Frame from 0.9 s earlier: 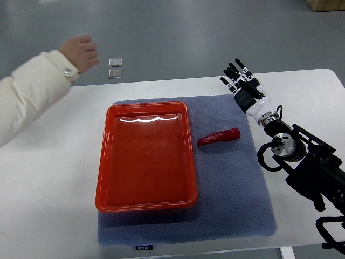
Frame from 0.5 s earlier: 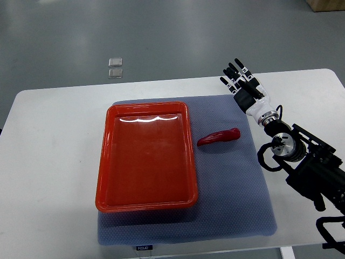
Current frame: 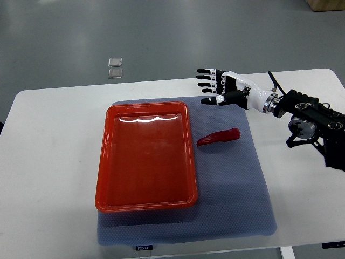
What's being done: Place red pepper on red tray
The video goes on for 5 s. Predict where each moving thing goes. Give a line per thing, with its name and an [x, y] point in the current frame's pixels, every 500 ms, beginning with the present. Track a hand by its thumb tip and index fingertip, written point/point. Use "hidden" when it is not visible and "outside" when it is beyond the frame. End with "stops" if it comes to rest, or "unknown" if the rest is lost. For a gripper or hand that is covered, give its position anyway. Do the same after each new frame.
red pepper: [220, 137] [220, 137] [220, 137] [220, 137] [220, 137] [223, 139] [220, 121] [175, 126] [153, 137] [154, 148] [154, 148]
black and white robot hand: [201, 101]/[198, 71] [232, 141]/[210, 116] [232, 143]/[211, 119] [231, 144]/[211, 121] [229, 145]/[214, 129] [229, 143]/[218, 134] [226, 124]/[215, 116] [182, 129]/[170, 121] [161, 141]/[149, 132] [160, 150]/[142, 133] [149, 96]/[139, 63]

